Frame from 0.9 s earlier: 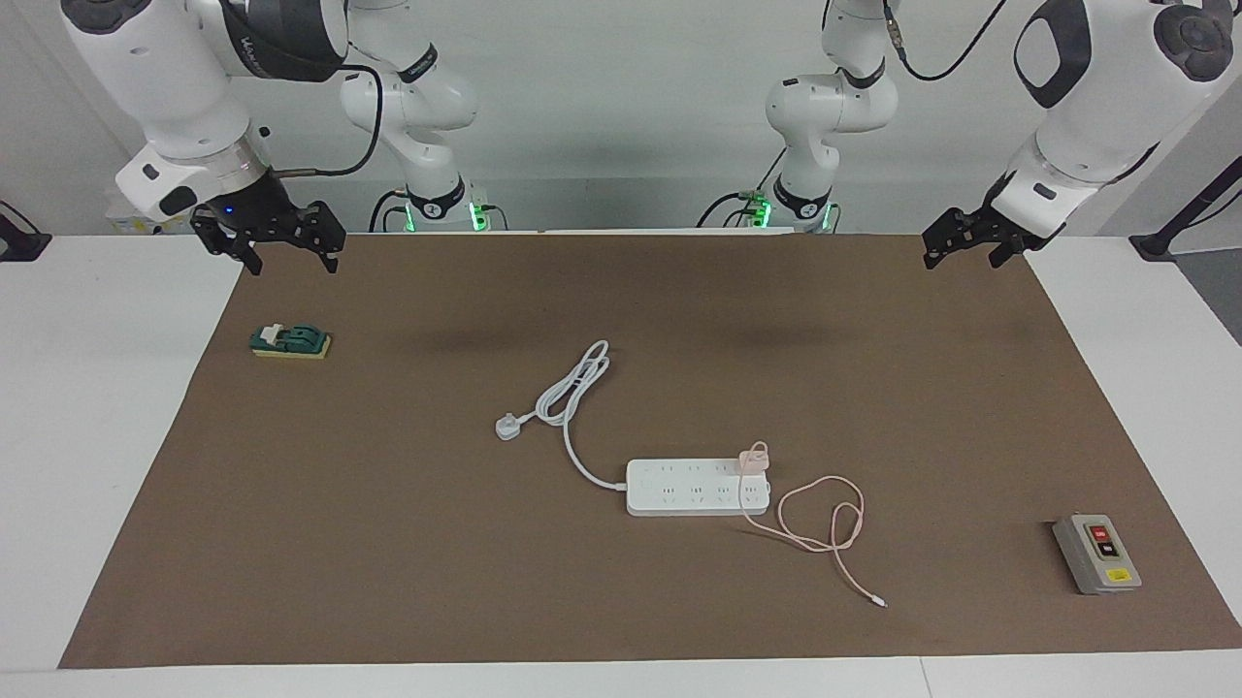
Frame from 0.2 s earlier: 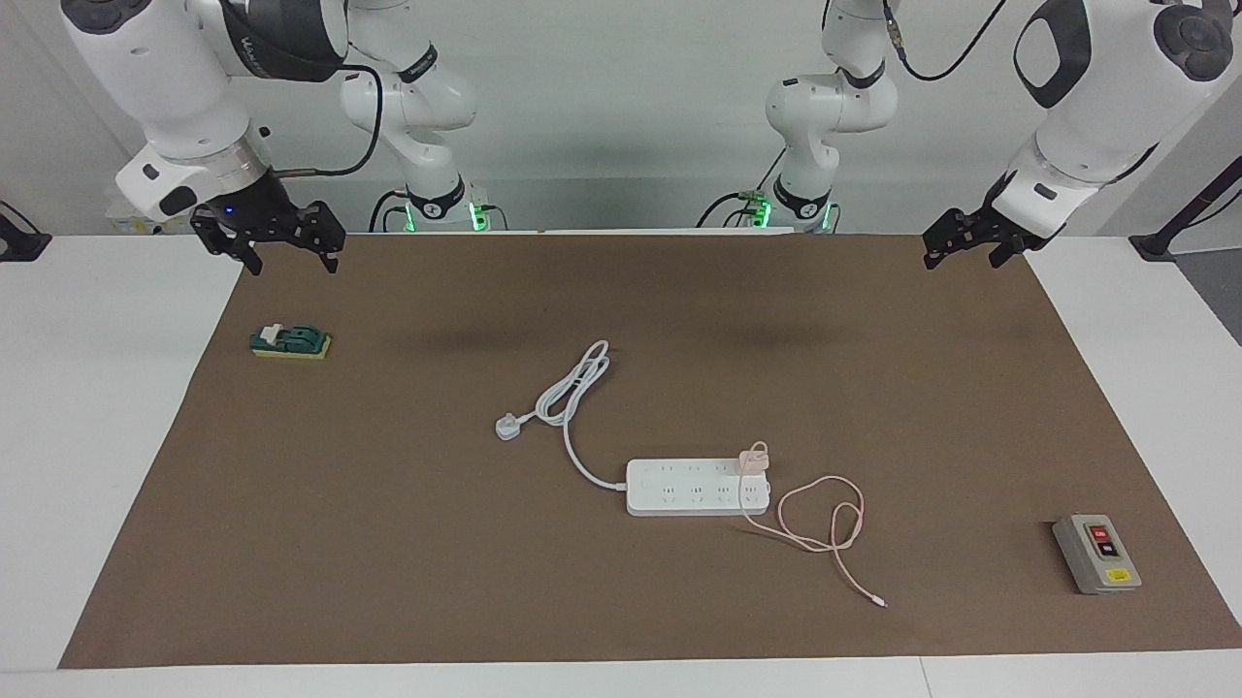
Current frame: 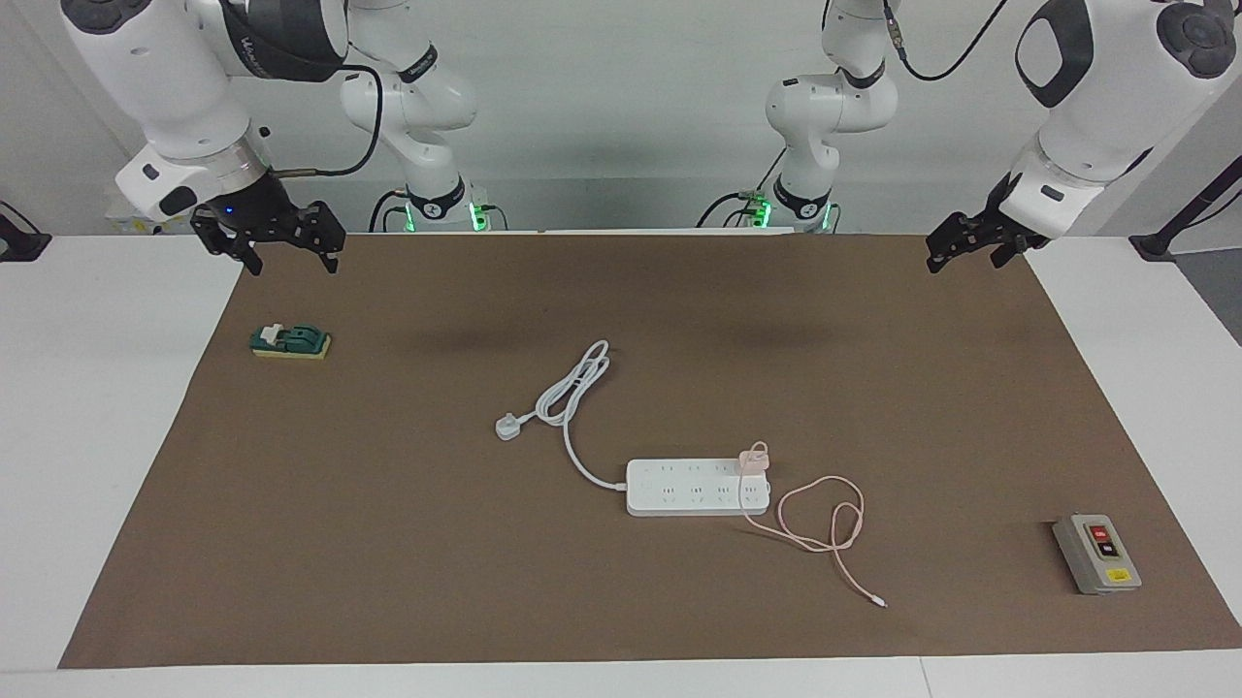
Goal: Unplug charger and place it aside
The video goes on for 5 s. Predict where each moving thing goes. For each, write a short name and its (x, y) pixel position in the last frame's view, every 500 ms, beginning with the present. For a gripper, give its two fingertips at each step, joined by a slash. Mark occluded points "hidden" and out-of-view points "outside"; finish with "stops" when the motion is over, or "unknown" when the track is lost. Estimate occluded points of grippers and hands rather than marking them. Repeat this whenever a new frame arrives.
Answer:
pink charger: (753, 459) (753, 459) (753, 459) (753, 459) (753, 459) (753, 459) (753, 459) (753, 459) (757, 458) (785, 451) (844, 420)
robot's left gripper: (936, 268)/(994, 261) (927, 291)/(965, 259) (890, 369)/(887, 317) (834, 435)/(815, 383) (790, 464)/(771, 413) (774, 481)/(755, 430) (760, 484)/(743, 439) (754, 474)/(748, 457) (754, 473)/(748, 457) (756, 473)/(750, 455) (898, 413)/(890, 395)
robot's right gripper: (260, 270)/(331, 268) (263, 269)/(333, 267) (355, 278)/(419, 288) (506, 349)/(549, 377) (615, 403)/(641, 443) (657, 436)/(667, 485) (663, 453)/(672, 503) (657, 463)/(666, 513) stops

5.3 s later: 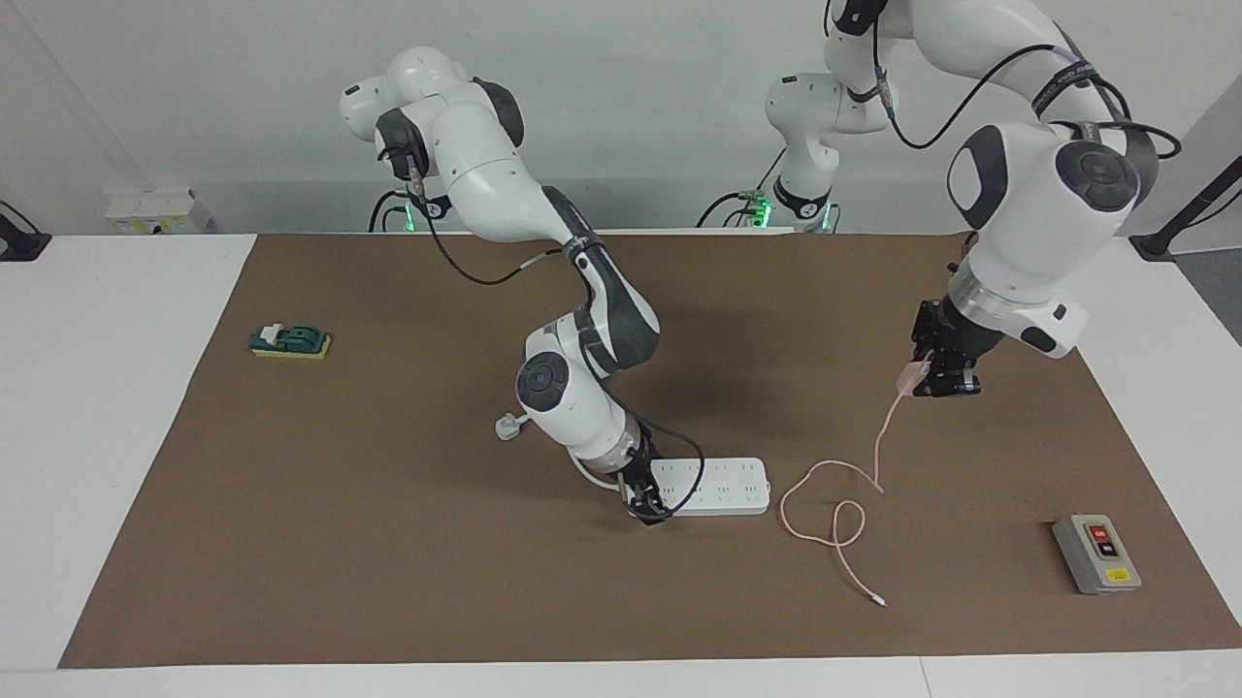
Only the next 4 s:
pink charger: (916, 374) (1014, 315) (971, 331) (912, 356) stops
robot's left gripper: (951, 371)/(946, 352) (1025, 325)/(1024, 308) (985, 342)/(985, 326) (972, 336)/(994, 298) (966, 284)/(1013, 264) (952, 249)/(1013, 245) (934, 275)/(994, 274) (941, 272)/(1002, 271) (945, 270)/(1007, 269)
robot's right gripper: (658, 465)/(666, 513) (641, 453)/(650, 506) (567, 405)/(578, 461) (412, 345)/(442, 386) (313, 335)/(376, 347) (235, 288)/(313, 285) (238, 249)/(312, 245) (242, 259)/(315, 257) (243, 259)/(317, 256)

